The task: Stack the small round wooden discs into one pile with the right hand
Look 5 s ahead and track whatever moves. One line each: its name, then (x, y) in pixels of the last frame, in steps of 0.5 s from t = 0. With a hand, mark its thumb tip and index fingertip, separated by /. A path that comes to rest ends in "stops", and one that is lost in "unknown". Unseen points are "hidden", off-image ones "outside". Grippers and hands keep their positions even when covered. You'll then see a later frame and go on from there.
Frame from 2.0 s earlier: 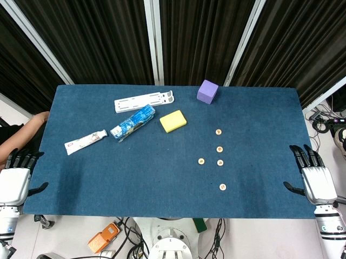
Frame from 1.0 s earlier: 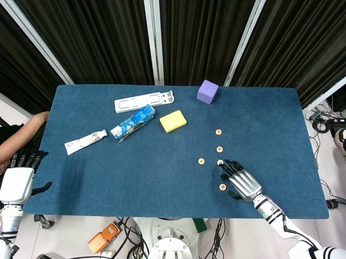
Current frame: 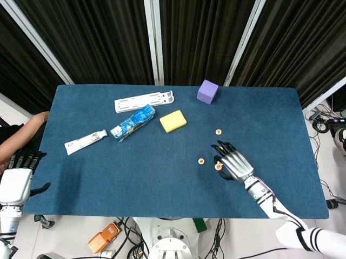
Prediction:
round wooden disc: (218, 167) (206, 160) (202, 160) stops
round wooden disc: (220, 162) hidden hidden hidden (220, 162) (220, 162) (219, 162) (212, 159) (202, 159) stops
right robot hand: (219, 171)/(216, 163) (207, 164)/(204, 156) (203, 164)/(200, 156) (206, 164)/(203, 157) (218, 165)/(215, 157) (224, 166)/(220, 158) (220, 166)/(217, 158) (212, 163)/(210, 155) (203, 164)/(200, 156) stops

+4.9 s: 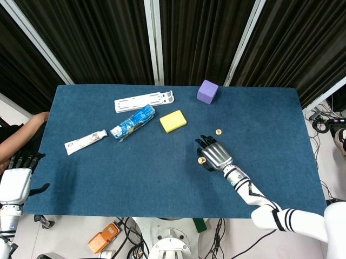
round wooden disc: hidden hidden (220, 149) (217, 149) (211, 155) (204, 160) stops
right robot hand: (203, 164)/(200, 156) (215, 157)/(210, 148) (222, 153)/(219, 145) (219, 154)/(216, 145) (212, 159)/(209, 151) (206, 164)/(202, 156) (205, 163)/(201, 155) (209, 157)/(205, 147) (219, 144)/(215, 132) (222, 137)/(219, 127) (219, 136)/(218, 128)

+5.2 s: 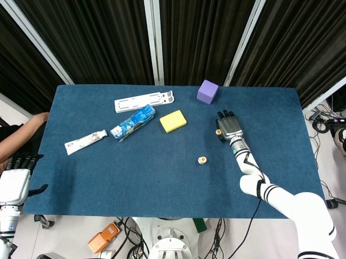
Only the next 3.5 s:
round wooden disc: (218, 132) (212, 134) (207, 156) (203, 159) stops
left robot hand: (47, 185)/(43, 155) (49, 184)/(45, 154) (49, 185)/(44, 155) (47, 186)/(43, 156) (48, 186)/(43, 156) (48, 186)/(43, 156) (49, 184)/(45, 155) (55, 181)/(51, 152)
right robot hand: (219, 135)/(218, 128) (214, 138)/(211, 130) (209, 160)/(204, 152) (205, 162)/(201, 155) (206, 163)/(201, 155) (207, 163)/(201, 154) (220, 161)/(214, 146) (264, 158)/(262, 127)

